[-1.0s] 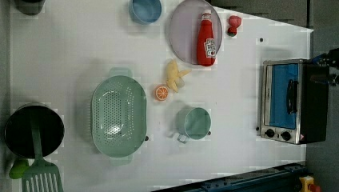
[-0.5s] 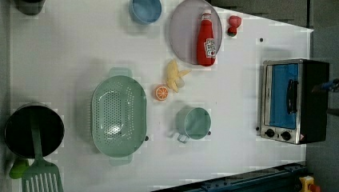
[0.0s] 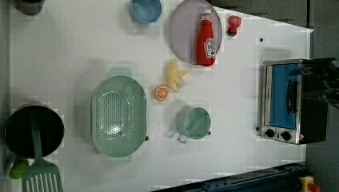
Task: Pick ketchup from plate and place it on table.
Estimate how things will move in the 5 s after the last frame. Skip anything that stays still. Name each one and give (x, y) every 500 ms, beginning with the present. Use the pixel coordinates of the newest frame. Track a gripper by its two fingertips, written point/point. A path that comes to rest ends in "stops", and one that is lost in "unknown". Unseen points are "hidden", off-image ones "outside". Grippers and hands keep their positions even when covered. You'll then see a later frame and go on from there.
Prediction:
red ketchup bottle: (206, 41) (206, 41) (206, 41) (206, 40) (206, 40) (203, 40) (205, 38) (229, 41) (260, 46) (292, 51) (280, 68)
black robot gripper: (290, 73)/(303, 95) (239, 74)/(258, 87) (224, 64)/(243, 73) (210, 53)/(228, 59) (197, 44)/(215, 47) (192, 42)/(210, 45) (194, 40)/(209, 42) (217, 43)/(231, 46) (247, 47)/(261, 50) (277, 52)/(291, 55) (266, 69)/(280, 72)

